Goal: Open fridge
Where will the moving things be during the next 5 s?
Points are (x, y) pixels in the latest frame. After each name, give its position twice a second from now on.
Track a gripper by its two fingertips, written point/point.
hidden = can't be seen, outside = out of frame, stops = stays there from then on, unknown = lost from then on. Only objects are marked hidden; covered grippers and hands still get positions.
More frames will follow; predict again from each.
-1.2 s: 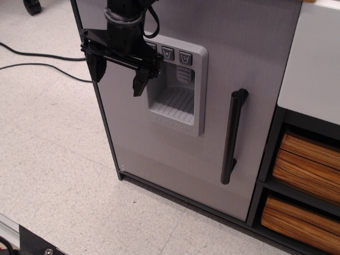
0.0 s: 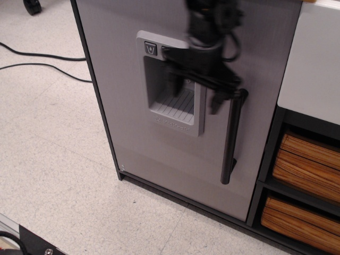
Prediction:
grey toy fridge door: (186, 95) (186, 95) (186, 95) (185, 95) (179, 103) (175, 107) (175, 107) (175, 107) (175, 107) (175, 107) (169, 110)
black robot gripper: (175, 97)/(213, 114) (207, 96)/(244, 113) (219, 102)/(246, 113) (223, 109)/(240, 116) (198, 125)/(217, 134) (154, 140)/(189, 156) (155, 181)/(197, 205) (219, 188)/(263, 212) (265, 184)/(311, 209) (266, 161)/(311, 181) (251, 148)/(293, 166)

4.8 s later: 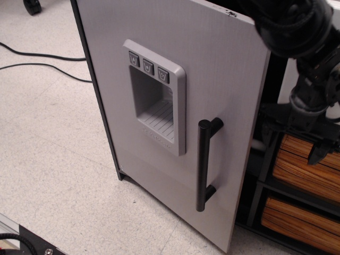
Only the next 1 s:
grey toy fridge door: (175, 107) (161, 115) (113, 129)
black robot gripper: (267, 147)/(311, 164) (226, 149)/(266, 169) (134, 139)/(176, 152)

